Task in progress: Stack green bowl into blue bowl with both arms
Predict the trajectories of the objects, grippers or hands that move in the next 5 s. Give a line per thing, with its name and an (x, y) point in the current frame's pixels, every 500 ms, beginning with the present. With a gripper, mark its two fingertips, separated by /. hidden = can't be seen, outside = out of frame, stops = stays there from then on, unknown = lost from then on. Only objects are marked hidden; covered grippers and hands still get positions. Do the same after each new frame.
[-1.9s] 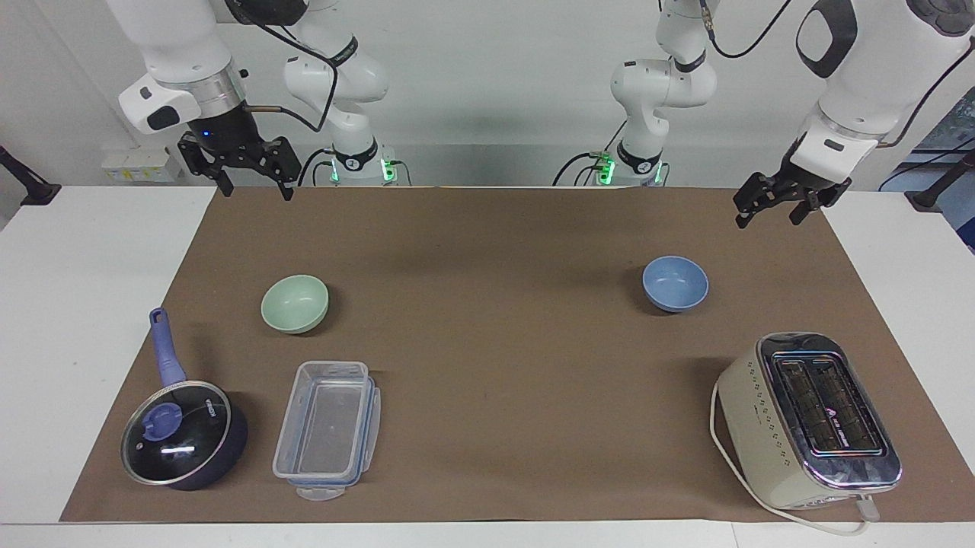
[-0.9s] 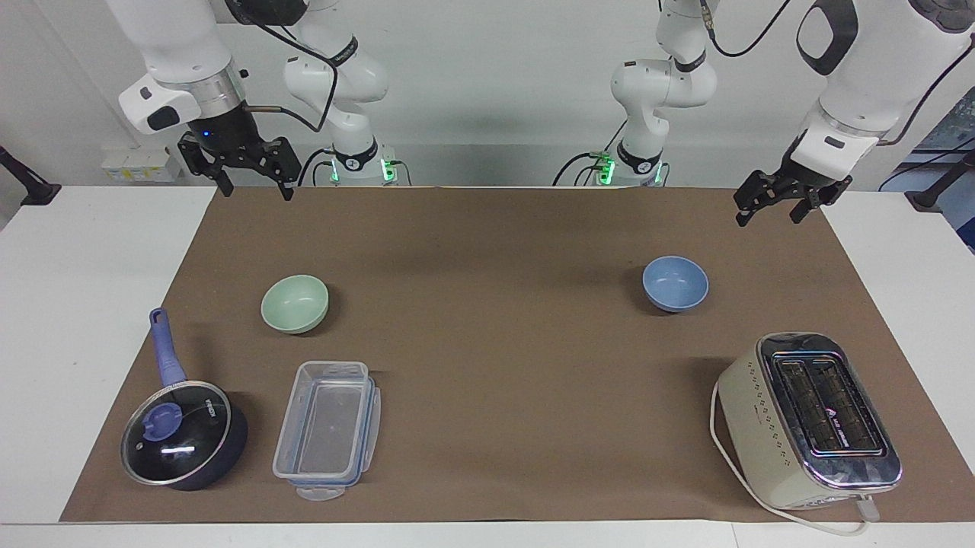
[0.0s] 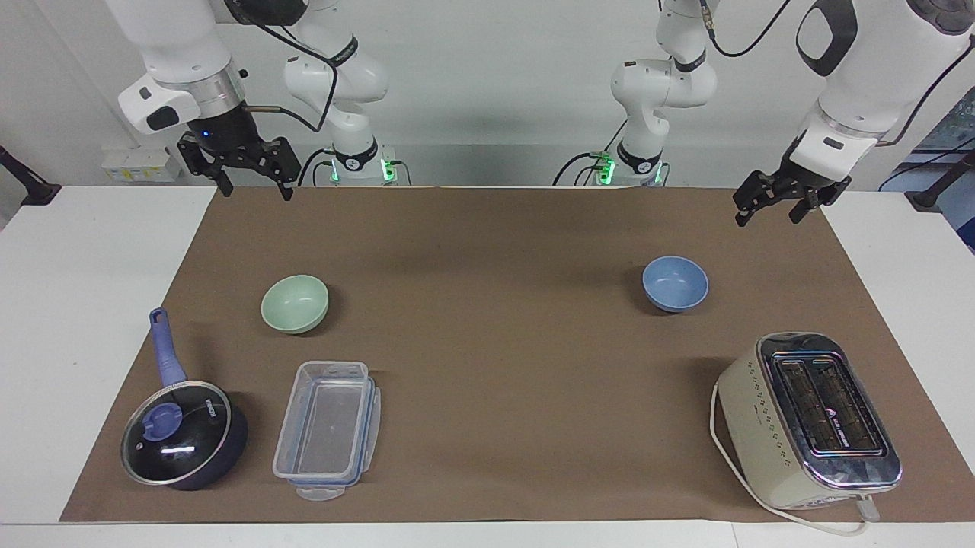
blue bowl: (675, 283) (675, 283) (675, 283) (675, 283) (675, 283) (672, 283) (668, 277) (659, 264) (605, 260) (525, 261) (496, 267)
right gripper: (740, 225)/(794, 222) (740, 221)/(794, 219) (743, 236)/(796, 238) (729, 255)/(777, 260) (693, 274)/(733, 281) (680, 284)/(703, 288) (686, 283)/(694, 284) (679, 271)/(686, 272) (627, 268)/(633, 269) (546, 266)/(552, 268) (511, 277)/(526, 281)

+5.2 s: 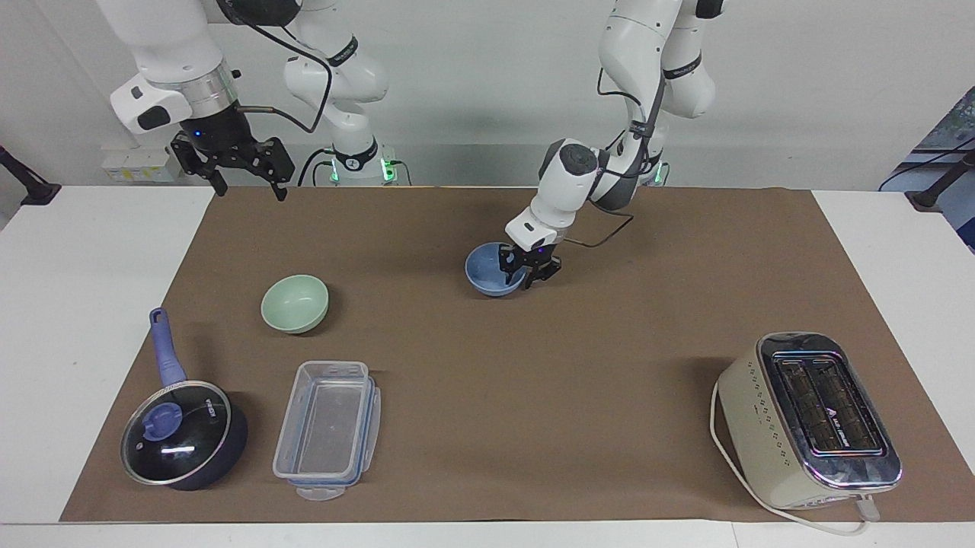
green bowl: (294, 304) (294, 304) (294, 304) (294, 304) (294, 304) (295, 304) (300, 288) (349, 264) (433, 243) (480, 249) (492, 256)
left gripper: (221, 195)/(282, 199) (223, 217)/(281, 221) (230, 258)/(284, 260) (243, 304)/(290, 304) (246, 310)/(290, 307) (260, 310)/(283, 307) (269, 295)/(276, 293) (314, 271)/(320, 269) (398, 248)/(404, 245) (445, 254)/(451, 251) (459, 260)/(465, 257)
right gripper: (507, 283)/(526, 288) (572, 294)/(614, 295) (640, 288)/(687, 287) (713, 255)/(767, 254) (720, 235)/(776, 236) stops

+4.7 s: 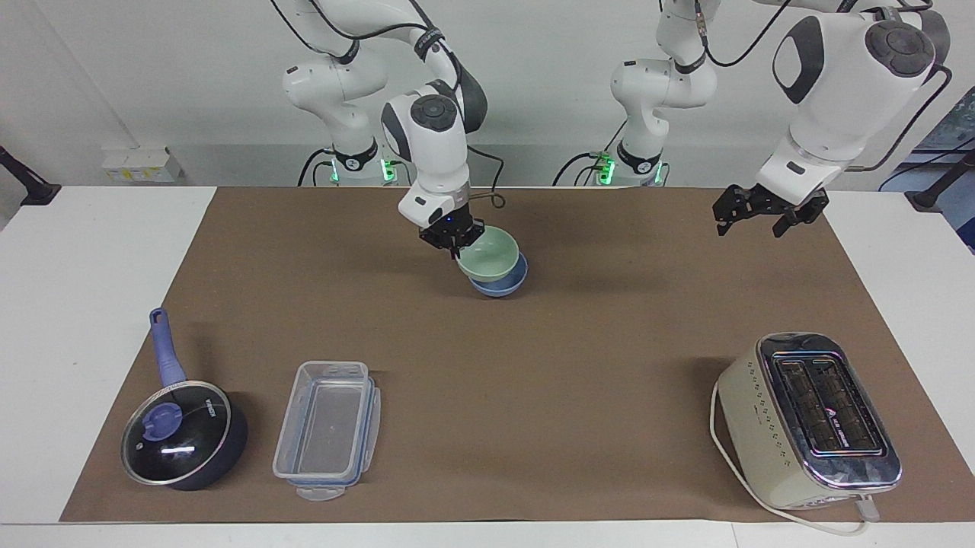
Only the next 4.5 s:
left gripper: (454, 259)/(460, 256) (463, 262)/(469, 259) (464, 264)/(472, 261) (456, 268)/(477, 265) (426, 266)/(471, 263) (380, 257)/(429, 256) (258, 225)/(316, 231) (239, 212)/(298, 218) (229, 205)/(289, 211) (229, 205)/(288, 212)

